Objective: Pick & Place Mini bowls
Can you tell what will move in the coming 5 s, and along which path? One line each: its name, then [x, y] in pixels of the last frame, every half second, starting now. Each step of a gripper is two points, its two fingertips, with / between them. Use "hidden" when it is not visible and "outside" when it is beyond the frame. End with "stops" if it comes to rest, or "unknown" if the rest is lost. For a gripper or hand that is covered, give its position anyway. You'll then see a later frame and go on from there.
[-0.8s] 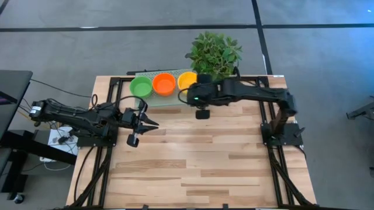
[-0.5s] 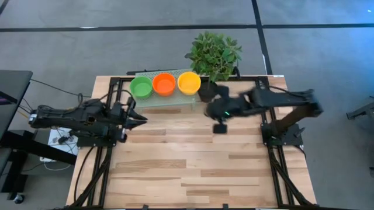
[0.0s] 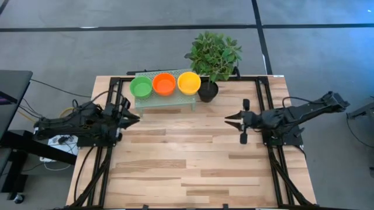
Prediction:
robot's left gripper: [140, 119]/[140, 121] [142, 111]/[141, 113] [143, 116]/[143, 118] [148, 118]/[148, 119] [146, 122]/[145, 123] [143, 119]/[142, 121] [146, 113]/[146, 114] stops
robot's right gripper: [224, 122]/[224, 119] [231, 119]/[231, 116] [235, 119]/[235, 117] stops

